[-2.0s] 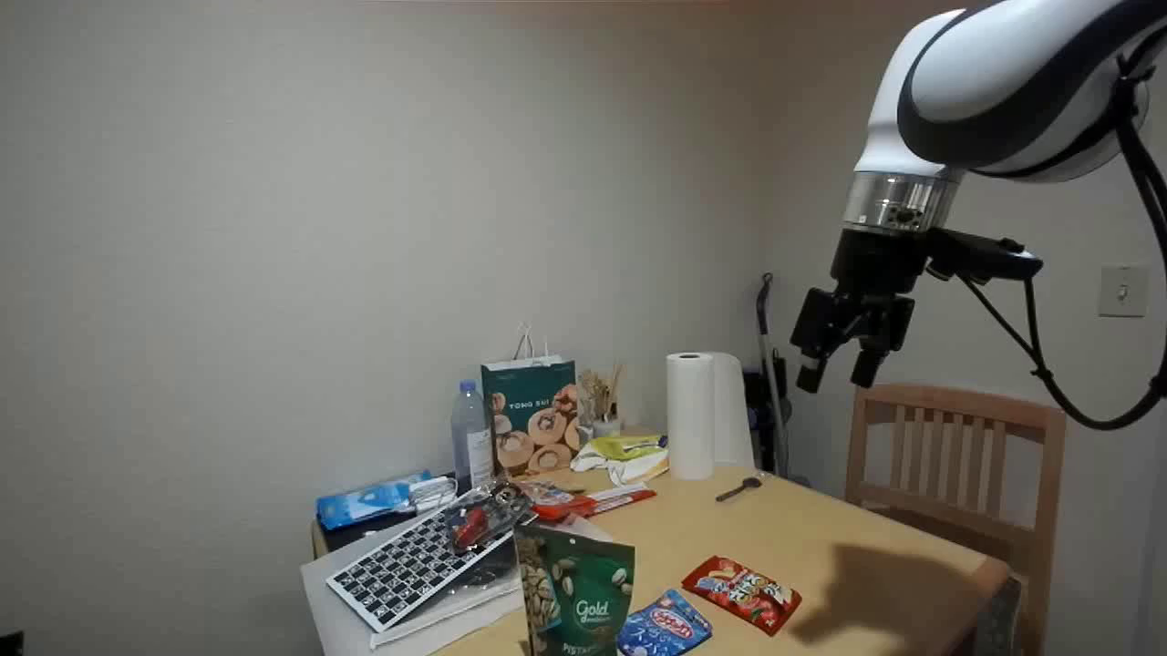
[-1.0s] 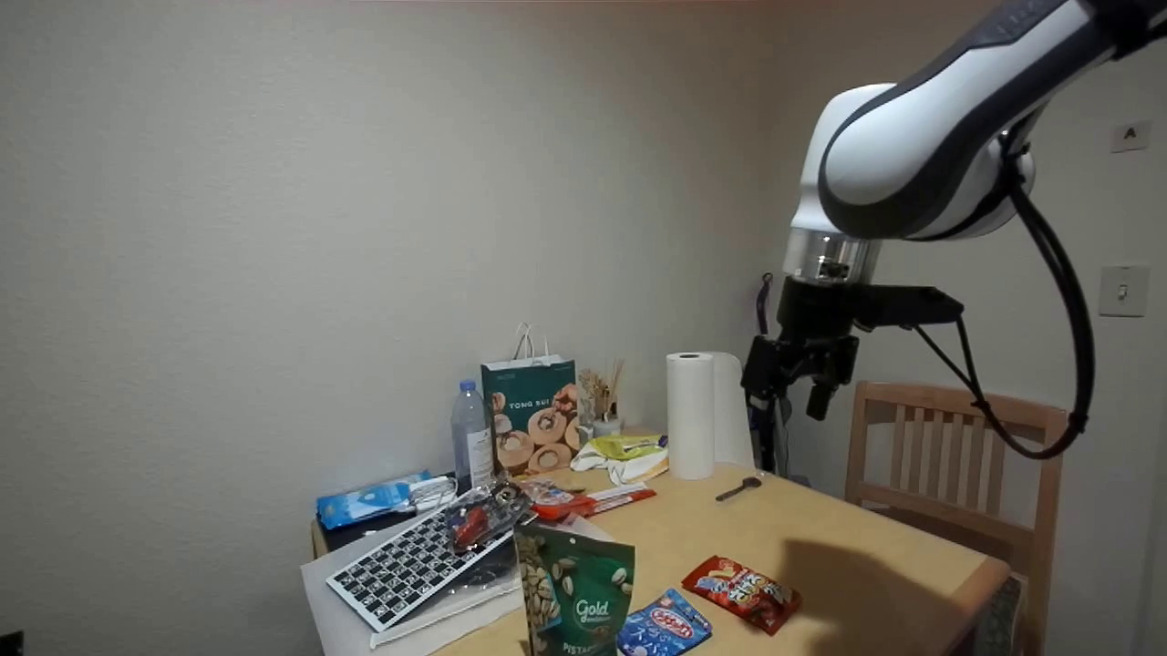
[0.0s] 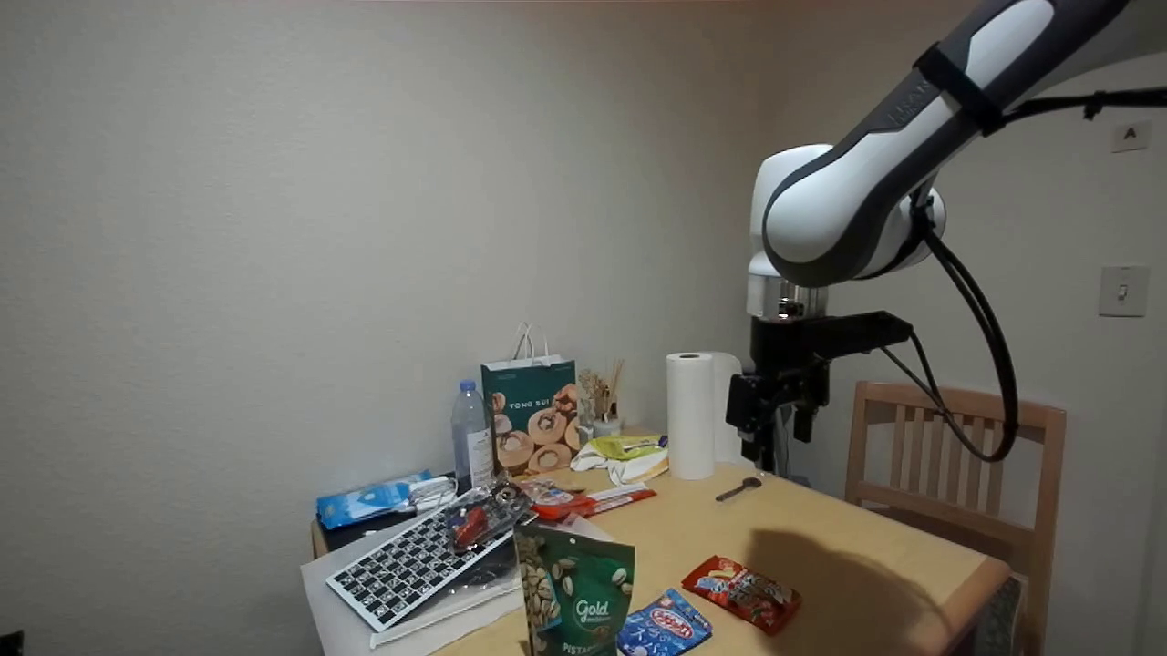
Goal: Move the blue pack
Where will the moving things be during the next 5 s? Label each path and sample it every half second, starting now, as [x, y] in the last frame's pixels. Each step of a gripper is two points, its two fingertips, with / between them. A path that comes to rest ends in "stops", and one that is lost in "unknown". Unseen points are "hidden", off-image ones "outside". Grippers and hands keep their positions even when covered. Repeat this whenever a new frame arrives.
gripper: [801, 441]/[752, 458] [757, 456]/[711, 474] [729, 470]/[684, 493] [734, 507]/[689, 531] [771, 577]/[727, 607] [758, 583]/[716, 613] [724, 583]/[684, 612] [719, 578]/[680, 607] [698, 589]/[660, 619] [688, 596]/[651, 626] [678, 603]/[659, 618]

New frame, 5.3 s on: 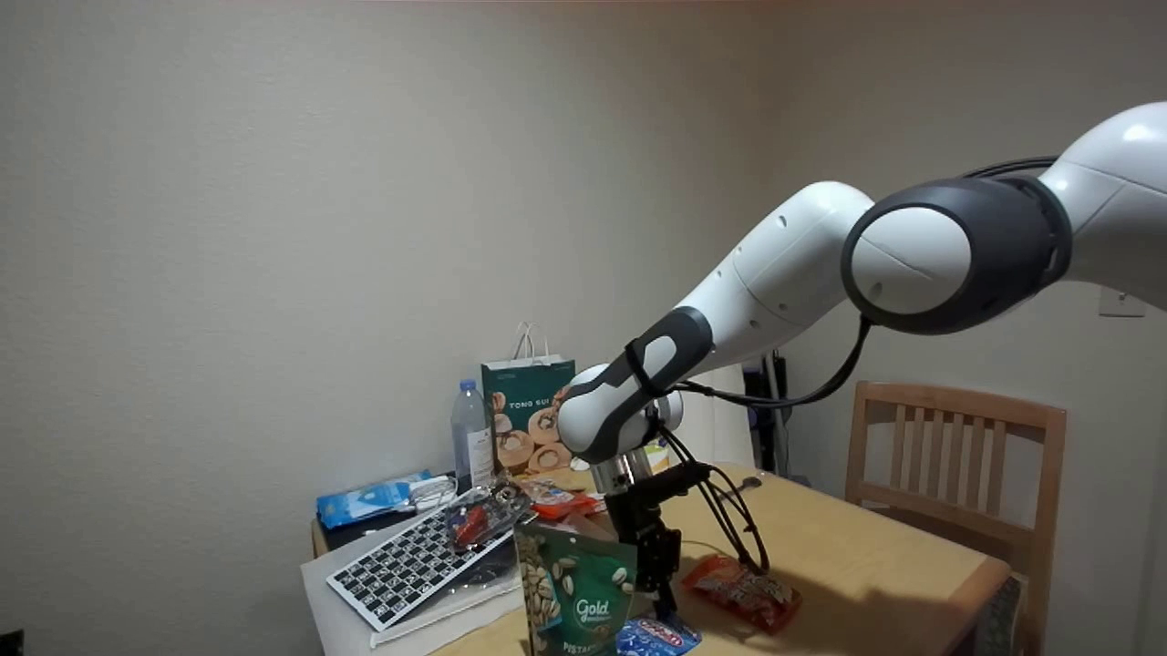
blue snack pack: [649, 640] [650, 637] [650, 635] [651, 632] [651, 632] [650, 635] [649, 634] [647, 628] [644, 621] [664, 587] [690, 599]
gripper: [671, 610]/[666, 614] [673, 612]/[670, 614] [682, 579]/[679, 580] [727, 550]/[719, 554] [706, 566]/[676, 583] [691, 586]/[646, 614] [677, 597]/[650, 614] [658, 597]/[654, 600] [652, 585]/[651, 585] [679, 546]/[679, 547] [738, 550]/[738, 551]

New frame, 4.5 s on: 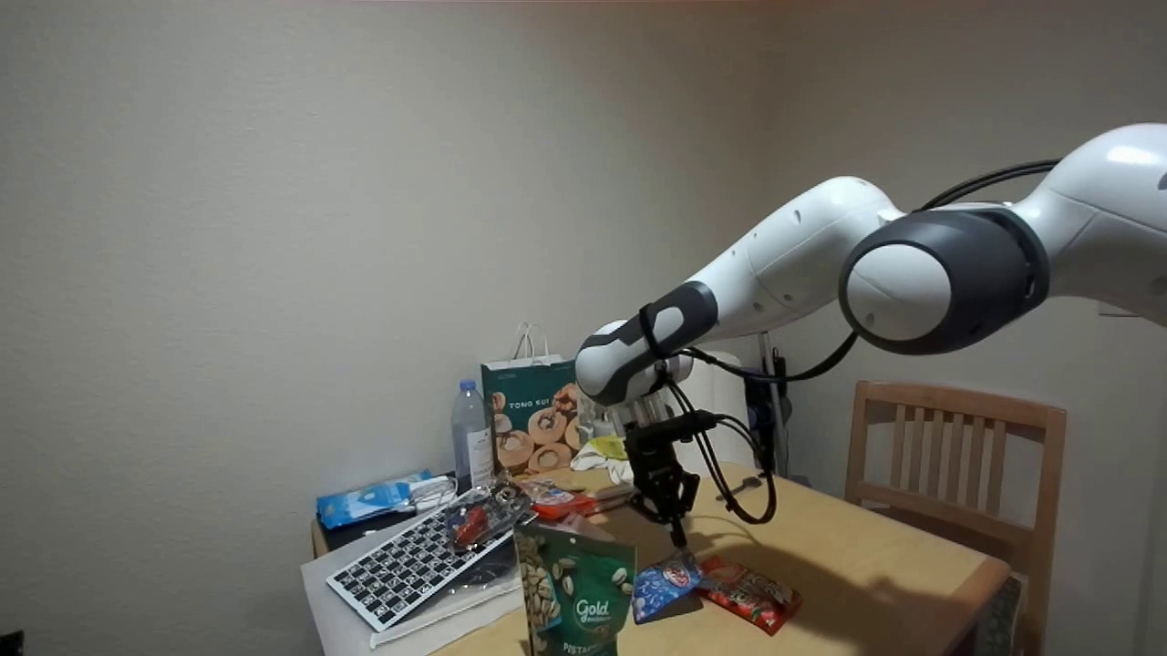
blue snack pack: [666, 585] [692, 600] [718, 615] [738, 627] [738, 627] [738, 627] [733, 621] [711, 601] [699, 592] stops
gripper: [683, 545]/[682, 545] [744, 550]/[743, 551] [770, 532]/[768, 532] [771, 536]/[749, 543] [774, 539]/[727, 564] [783, 560]/[727, 589] [806, 637]/outside [777, 627]/[713, 637] [748, 627]/[700, 632] [747, 613]/[685, 619] [709, 599]/[649, 595]

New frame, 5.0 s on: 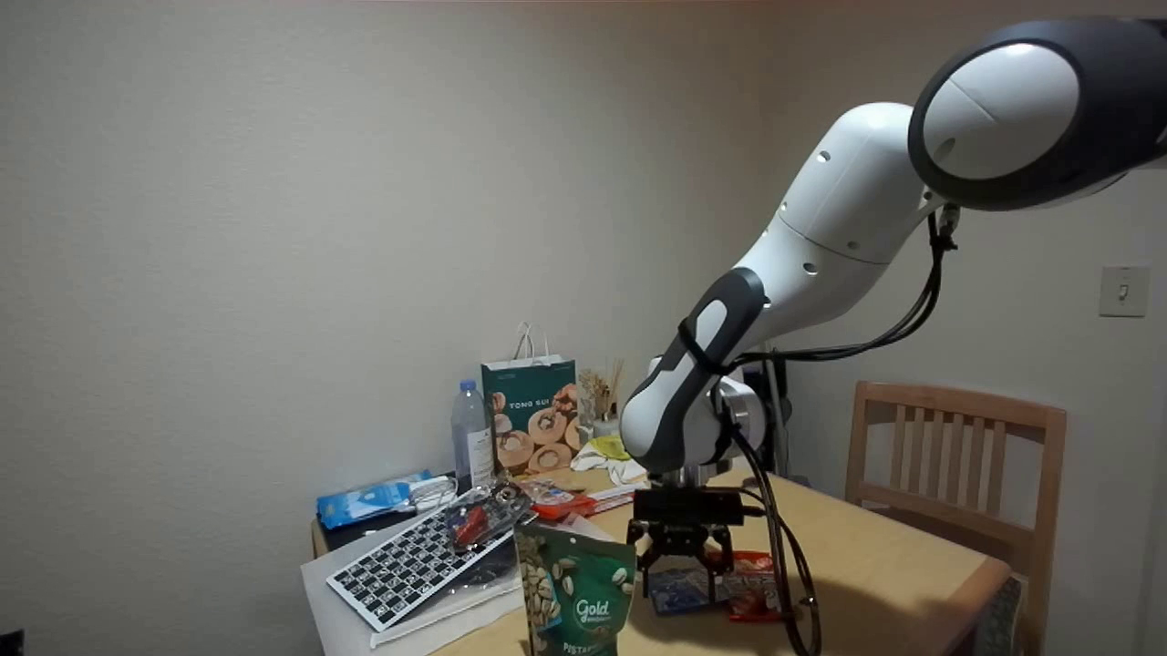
blue snack pack: [691, 589] [691, 589] [691, 589] [679, 581] [672, 578] [669, 575] [682, 579] [720, 589] [735, 584] [718, 572] [739, 557]
red snack pack: [757, 587] [757, 587] [757, 587] [757, 587] [757, 587] [757, 587] [758, 587] [768, 586] [780, 584] stops
gripper: [709, 599]/[649, 595] [692, 610]/[634, 593] [695, 609]/[639, 589] [695, 597]/[648, 565] [684, 597]/[648, 573] [663, 592]/[648, 581] [666, 588]/[659, 584] [730, 608]/[723, 604] [739, 595]/[732, 591] [718, 583]/[711, 578] [732, 571]/[725, 566]

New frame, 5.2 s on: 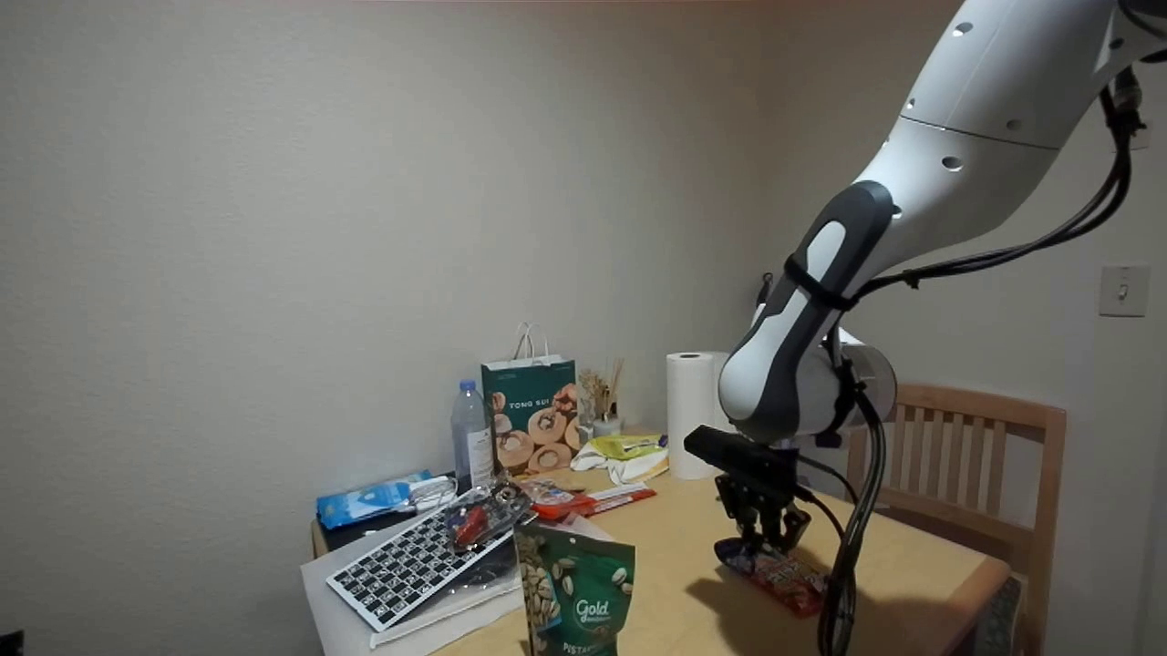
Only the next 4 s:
blue snack pack: [755, 545] [787, 543] [772, 521] [799, 538] [800, 549] [792, 558] [790, 566] stops
gripper: [753, 558]/[747, 554] [790, 557]/[784, 552] [761, 533]/[756, 528] [795, 549]/[792, 544] [798, 563]/[795, 557] [780, 553]/[777, 549] [781, 564]/[778, 559] [781, 567]/[771, 551] [787, 559]/[764, 524]

